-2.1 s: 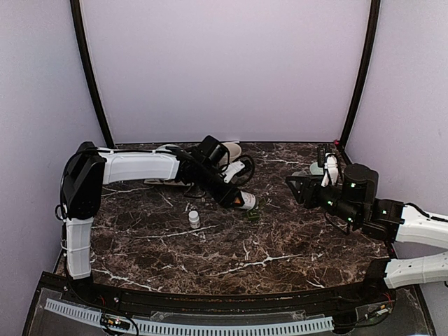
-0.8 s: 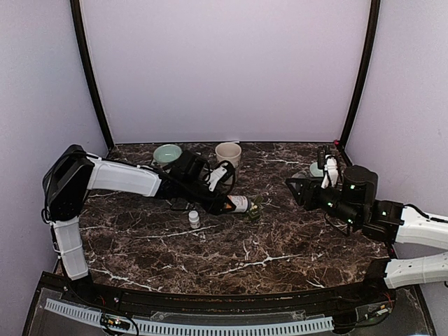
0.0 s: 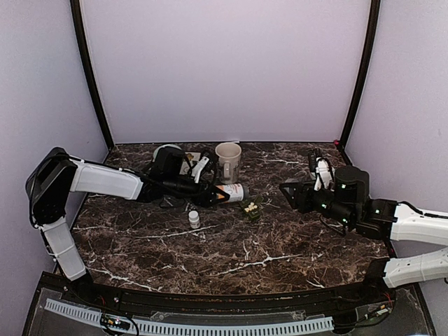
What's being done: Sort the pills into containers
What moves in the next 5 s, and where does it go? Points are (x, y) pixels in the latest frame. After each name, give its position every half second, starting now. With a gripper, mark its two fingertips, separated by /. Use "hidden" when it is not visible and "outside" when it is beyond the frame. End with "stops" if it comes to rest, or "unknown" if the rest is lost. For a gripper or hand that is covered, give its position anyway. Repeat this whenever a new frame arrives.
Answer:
white and orange pill bottle: (230, 193) (232, 193) (228, 188) (224, 185) (222, 186) (221, 186) (220, 183) (218, 184) (217, 182) stops
grey bottle cap: (292, 184) (286, 183) (278, 181) (270, 180) (261, 179) (252, 178) (246, 179) (242, 178) (240, 177) (237, 176) (235, 176)
robot's left gripper: (221, 192)/(228, 198) (224, 192)/(226, 196) (219, 190)/(218, 191) (219, 187)/(214, 186) (219, 189)/(213, 187) (218, 189)/(212, 186) (218, 187)/(212, 184) (218, 187)/(211, 185) (217, 187)/(210, 184) stops
robot's right gripper: (282, 185)/(293, 183) (276, 185)/(287, 182) (267, 184)/(278, 181) (260, 186)/(270, 181) (250, 179)/(259, 174) (243, 181)/(251, 176) (239, 183)/(246, 178) (235, 181)/(242, 176) (233, 181)/(240, 176) (230, 180)/(236, 175) (227, 178)/(234, 174)

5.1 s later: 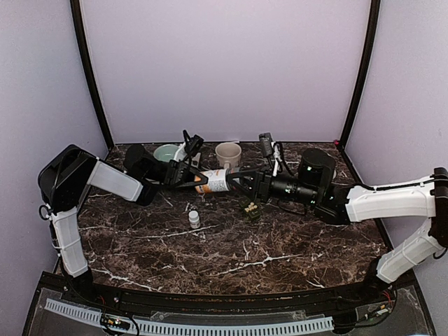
white and orange pill bottle: (214, 181) (214, 169) (215, 172) (216, 176) (215, 181) (214, 184) (214, 183) (212, 180) (209, 176) (206, 179) (202, 181)
grey bottle cap: (234, 176) (232, 163) (232, 163) (232, 164) (232, 170) (233, 174) (233, 174) (231, 171) (227, 167) (224, 169) (219, 171)
robot's left gripper: (215, 185)/(207, 183) (214, 173)/(209, 175) (213, 173)/(212, 180) (215, 181)/(214, 189) (216, 187)/(211, 192) (218, 190)/(208, 192) (218, 192)/(205, 190) (216, 189)/(203, 187) (214, 185)/(201, 183) (207, 184)/(194, 182) (204, 186)/(196, 191)
robot's right gripper: (227, 178)/(233, 174) (225, 161)/(233, 162) (222, 155)/(230, 160) (223, 163)/(232, 164) (224, 169)/(231, 166) (225, 176)/(231, 169) (225, 180)/(231, 170) (223, 177)/(229, 168) (217, 168)/(226, 166) (209, 164)/(220, 170) (206, 168)/(219, 180)

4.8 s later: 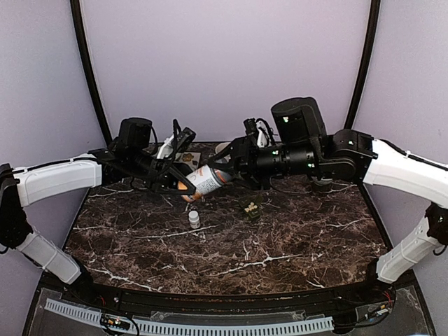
white and orange pill bottle: (203, 182) (201, 180) (203, 177) (206, 167) (209, 162) (211, 167) (209, 170) (207, 173) stops
grey bottle cap: (221, 172) (218, 170) (219, 167) (223, 155) (225, 150) (227, 156) (225, 158) (224, 161) stops
robot's left gripper: (205, 188)/(195, 191) (201, 185)/(196, 192) (206, 180)/(201, 189) (207, 174)/(203, 185) (207, 169)/(202, 179) (209, 175)/(202, 183) (208, 179)/(197, 185) stops
robot's right gripper: (206, 169)/(219, 180) (203, 166)/(217, 179) (198, 172)/(216, 184) (198, 178)/(219, 188) (210, 193)/(233, 193) (233, 196)/(253, 181) (229, 182)/(249, 162) (220, 172)/(234, 154) (221, 167)/(234, 152) (224, 162)/(236, 148) (219, 167)/(229, 155)

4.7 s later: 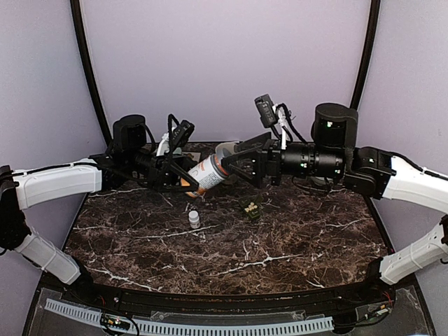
white and orange pill bottle: (206, 174) (206, 174) (206, 174) (205, 172) (203, 166) (202, 161) (203, 161) (205, 162) (206, 159) (209, 168) (209, 171)
grey bottle cap: (223, 162) (223, 162) (222, 162) (222, 160) (218, 152) (217, 148) (218, 149) (220, 149) (221, 146) (225, 155) (225, 158)
robot's left gripper: (208, 182)/(196, 187) (208, 182)/(196, 187) (208, 183)/(196, 188) (208, 182)/(196, 187) (203, 168)/(196, 178) (198, 169)/(201, 182) (198, 173)/(201, 187) (202, 166)/(204, 180) (204, 165)/(201, 176) (209, 174)/(200, 182) (210, 179)/(201, 186)
robot's right gripper: (222, 163)/(235, 149) (220, 162)/(227, 153) (219, 163)/(224, 155) (217, 164)/(222, 158) (207, 150)/(217, 148) (206, 151)/(218, 156) (208, 154)/(221, 161) (222, 155)/(240, 157) (228, 157)/(247, 149) (228, 164)/(243, 151) (222, 171)/(234, 158)

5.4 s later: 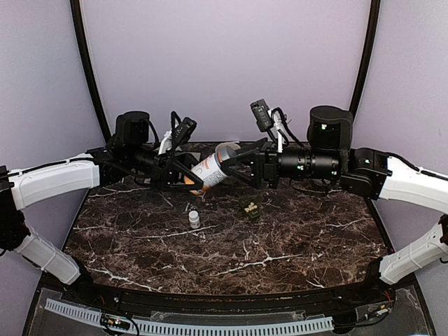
white and orange pill bottle: (209, 171) (209, 174) (208, 166) (208, 160) (208, 164) (212, 159) (216, 165) (214, 170) (215, 166) (213, 163) (213, 162)
grey bottle cap: (225, 159) (225, 161) (224, 153) (224, 147) (224, 152) (227, 146) (233, 153) (231, 158) (231, 153) (229, 151) (228, 150)
robot's left gripper: (211, 179)/(201, 185) (211, 181)/(200, 186) (210, 175)/(201, 181) (205, 163)/(206, 176) (202, 168)/(208, 183) (205, 160)/(209, 174) (217, 172)/(212, 181) (217, 177)/(209, 184) (216, 175)/(208, 181) (207, 163)/(214, 177) (208, 164)/(216, 179)
robot's right gripper: (222, 166)/(231, 156) (222, 162)/(228, 155) (219, 155)/(226, 150) (215, 143)/(227, 146) (216, 148)/(229, 155) (233, 147)/(253, 148) (230, 149)/(246, 143) (226, 156)/(237, 150) (224, 151)/(233, 150) (220, 143)/(232, 151) (224, 145)/(239, 155)

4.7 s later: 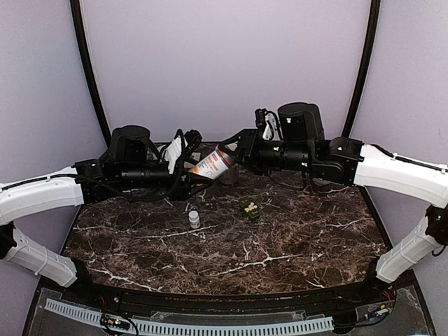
white and orange pill bottle: (211, 165) (214, 160) (219, 165) (223, 171) (227, 171) (248, 177) (268, 183) (280, 186) (292, 190) stops
grey bottle cap: (227, 153) (229, 148) (234, 153) (239, 160) (243, 161) (261, 168) (279, 174) (286, 177) (293, 180) stops
robot's left gripper: (205, 167)/(213, 182) (209, 162)/(216, 177) (218, 163)/(221, 177) (222, 173)/(221, 188) (221, 168)/(223, 186) (208, 161)/(219, 180) (198, 162)/(214, 178) (197, 163)/(213, 179) (197, 165)/(213, 181) stops
robot's right gripper: (219, 149)/(231, 158) (231, 148)/(248, 156) (229, 151)/(246, 156) (224, 160)/(233, 162) (225, 160)/(236, 161) (241, 160)/(255, 160) (278, 185)/(293, 183) (291, 193)/(305, 192) (292, 186)/(305, 185) (290, 186)/(304, 185) (288, 185)/(305, 183)

